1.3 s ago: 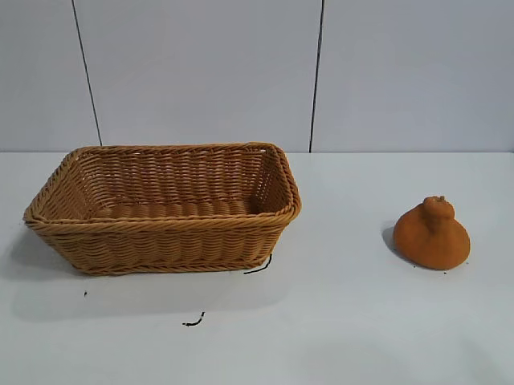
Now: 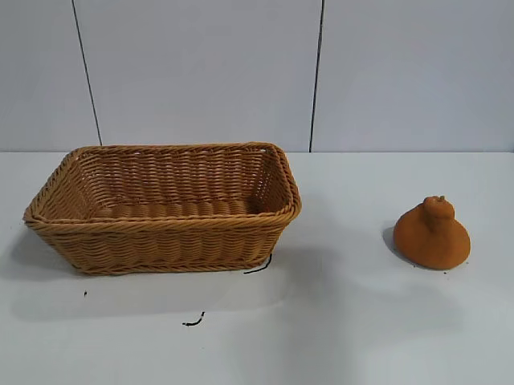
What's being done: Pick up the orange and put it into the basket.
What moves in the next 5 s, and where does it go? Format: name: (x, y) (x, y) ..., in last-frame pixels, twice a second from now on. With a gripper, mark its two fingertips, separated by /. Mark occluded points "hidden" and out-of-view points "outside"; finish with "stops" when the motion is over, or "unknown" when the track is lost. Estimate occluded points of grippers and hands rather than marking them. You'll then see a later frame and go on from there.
orange with knobby top: (431, 235) (431, 235) (431, 235) (426, 173) (422, 111) (394, 73) (274, 128) (179, 178) (183, 207) stops
black robot gripper: outside (445, 124)/(512, 126) (407, 213)/(478, 217) (407, 162)/(461, 162) (406, 110)/(443, 107) (382, 79)/(406, 74) (265, 135)/(286, 129) (167, 176)/(194, 168) (145, 157)/(217, 147) (243, 140)/(314, 134) (340, 124)/(412, 121)

